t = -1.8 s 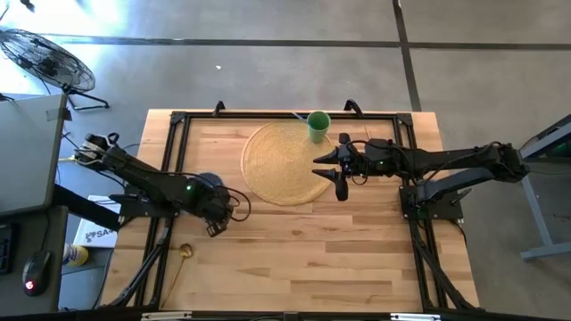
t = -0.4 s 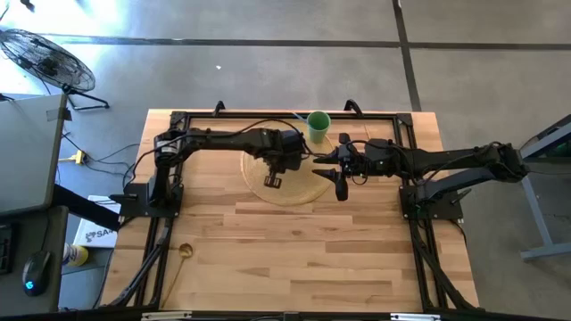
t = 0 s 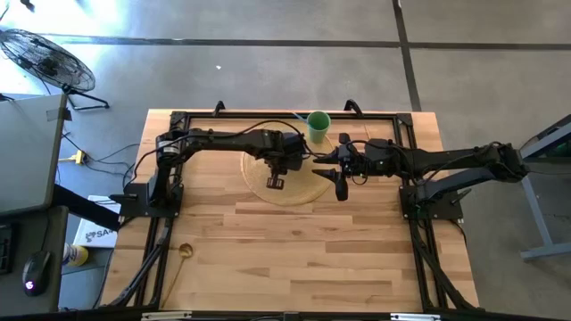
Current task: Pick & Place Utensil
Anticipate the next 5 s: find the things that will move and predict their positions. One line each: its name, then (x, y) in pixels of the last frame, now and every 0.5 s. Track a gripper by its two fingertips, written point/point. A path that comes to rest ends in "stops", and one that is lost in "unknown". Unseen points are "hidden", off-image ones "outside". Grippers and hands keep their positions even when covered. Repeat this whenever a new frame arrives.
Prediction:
robot's left gripper: (285, 168)/(285, 169) (286, 166)/(286, 167) (285, 167)/(285, 168) (284, 164)/(283, 171) (284, 160)/(283, 168) (279, 167)/(279, 175) (262, 218)/(259, 227) (251, 207)/(250, 215) (247, 187)/(247, 196) (247, 190)/(247, 198) (248, 192)/(247, 200)
robot's right gripper: (312, 170)/(313, 162) (312, 170)/(313, 162) (312, 170)/(313, 162) (312, 170)/(313, 162) (312, 171)/(313, 162) (312, 171)/(313, 162) (312, 170)/(313, 162) (310, 165)/(311, 157) (338, 144)/(345, 141) (367, 149)/(375, 148) (372, 154)/(379, 155)

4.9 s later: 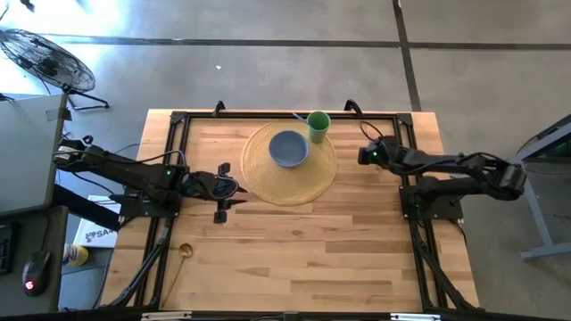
gold fork: (372, 151) (373, 151) (371, 157) (364, 179) (357, 198) (350, 201) (341, 197) (332, 190) (322, 184) (299, 167) (283, 156)
robot's left gripper: (248, 192)/(247, 200) (248, 192)/(247, 200) (248, 192)/(247, 200) (247, 192)/(247, 200) (247, 192)/(247, 200) (246, 192)/(246, 201) (246, 192)/(246, 201) (246, 191)/(246, 200) (244, 189)/(244, 198) (245, 181)/(246, 190) (253, 161)/(255, 165)
robot's right gripper: (372, 153)/(379, 153) (374, 157)/(377, 157) (373, 166)/(374, 166) (369, 191)/(370, 191) (360, 209)/(360, 209) (349, 206)/(352, 204) (346, 197)/(348, 196) (346, 194)/(347, 193) (323, 186)/(324, 185) (292, 159)/(293, 158) (284, 158)/(285, 157)

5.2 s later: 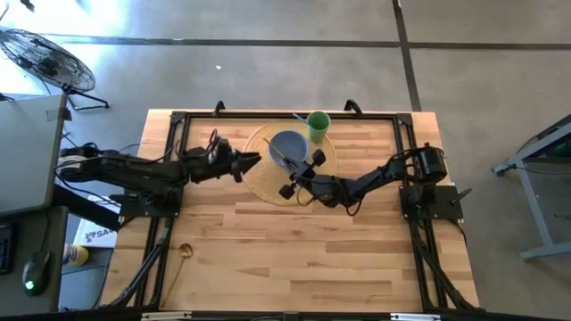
gold fork: (284, 157) (282, 155) (280, 156) (281, 155) (282, 155) (282, 154) (278, 136) (278, 136) (277, 138) stops
robot's left gripper: (260, 154)/(262, 157) (273, 151)/(275, 153) (276, 147)/(278, 149) (277, 145)/(279, 147) (281, 145)/(283, 147) (281, 144)/(281, 144) (270, 121)/(271, 121) (277, 127)/(278, 127) (274, 129)/(275, 129) stops
robot's right gripper: (284, 159)/(285, 158) (282, 157)/(283, 156) (281, 160)/(281, 159) (281, 159)/(281, 158) (281, 158)/(282, 157) (281, 158)/(284, 155) (284, 170)/(290, 163) (283, 180)/(289, 172) stops

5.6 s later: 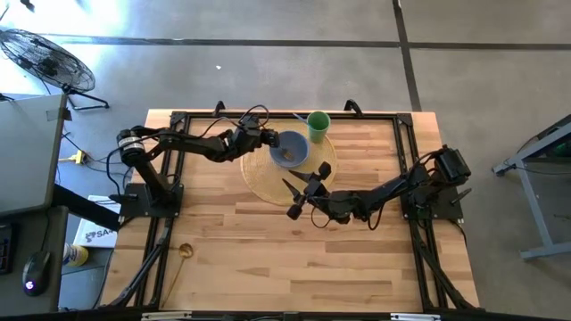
gold spoon: (178, 271) (178, 271) (178, 271) (178, 271) (178, 271) (178, 271) (178, 271) (178, 271) (178, 271) (187, 268) (219, 253)
robot's left gripper: (271, 131)/(274, 131) (271, 133)/(276, 133) (270, 137)/(277, 137) (273, 141)/(280, 143) (267, 144)/(274, 146) (263, 161)/(269, 165) (227, 228)/(229, 237) (180, 267)/(185, 275) (173, 268)/(179, 276) (188, 266)/(190, 270) (224, 251)/(224, 252)

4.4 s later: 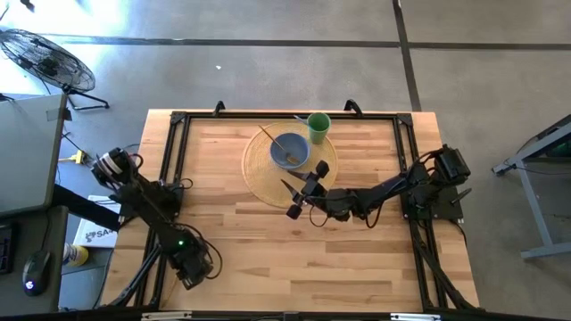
gold spoon: (180, 271) (213, 256) (254, 238) (269, 244) (288, 218) (289, 209) (290, 203) stops
robot's left gripper: (183, 268)/(187, 274) (213, 256)/(213, 258) (259, 239)/(259, 240) (277, 243)/(276, 244) (293, 217)/(293, 218) (297, 199)/(298, 200) (292, 200)/(293, 200) (291, 199)/(291, 200) (289, 200)/(294, 202) (267, 196)/(272, 201) (239, 190)/(244, 197)
robot's right gripper: (282, 179)/(287, 172) (282, 179)/(287, 171) (284, 180)/(289, 172) (293, 195)/(297, 186) (300, 224)/(302, 214) (314, 248)/(316, 238) (309, 238)/(311, 229) (302, 235)/(305, 225) (301, 240)/(304, 226) (289, 232)/(294, 221) (278, 216)/(286, 212)

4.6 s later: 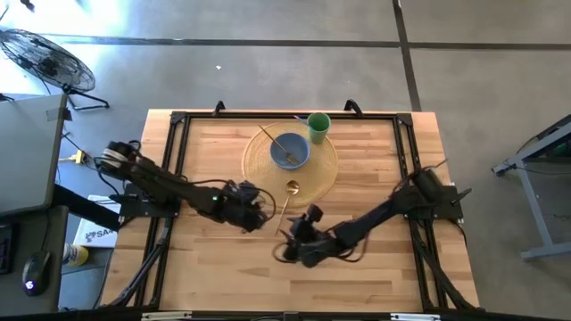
gold spoon: (286, 203) (289, 202) (292, 202) (295, 202) (299, 202) (299, 202) (298, 202) (298, 201) (297, 200) stops
robot's left gripper: (258, 195)/(264, 201) (237, 190)/(242, 196) (235, 192)/(239, 198) (235, 193)/(239, 200) (226, 189)/(231, 196) stops
robot's right gripper: (281, 231)/(288, 220) (278, 216)/(284, 212) (284, 215)/(289, 212) (297, 226)/(302, 223) (309, 229)/(314, 225) (294, 208)/(301, 203) (293, 205)/(298, 201) (297, 204)/(302, 201) (300, 202)/(301, 202) (296, 203)/(297, 202) (296, 206)/(297, 206)

